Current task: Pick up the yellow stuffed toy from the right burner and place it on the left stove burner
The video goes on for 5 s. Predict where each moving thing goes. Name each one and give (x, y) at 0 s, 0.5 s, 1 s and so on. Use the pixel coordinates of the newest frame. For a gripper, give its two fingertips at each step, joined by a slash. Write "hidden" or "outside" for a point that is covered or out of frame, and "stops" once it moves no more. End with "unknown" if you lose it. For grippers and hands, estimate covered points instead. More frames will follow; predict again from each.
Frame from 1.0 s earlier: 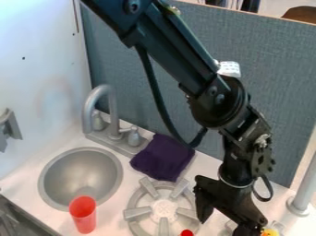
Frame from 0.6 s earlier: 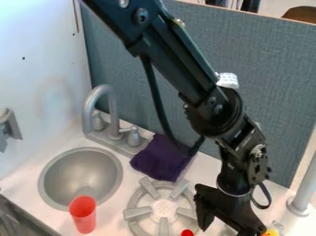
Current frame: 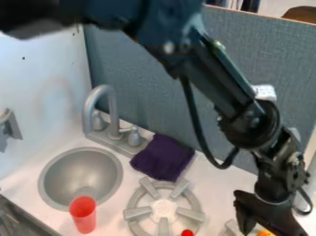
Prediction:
yellow stuffed duck: (268, 234) (266, 234) (255, 234) (243, 234) (232, 234) (191, 215) (165, 200) (156, 208) (148, 218) (151, 216) (151, 216)
black robot gripper: (245, 234)/(283, 234) (249, 234)/(286, 234) (242, 234)/(273, 234) (234, 234)/(259, 234) (226, 234)/(246, 234) (186, 208)/(205, 220) (160, 193)/(178, 202) (151, 202)/(168, 212) (137, 209)/(162, 223) (131, 184)/(163, 198) (129, 180)/(161, 198)

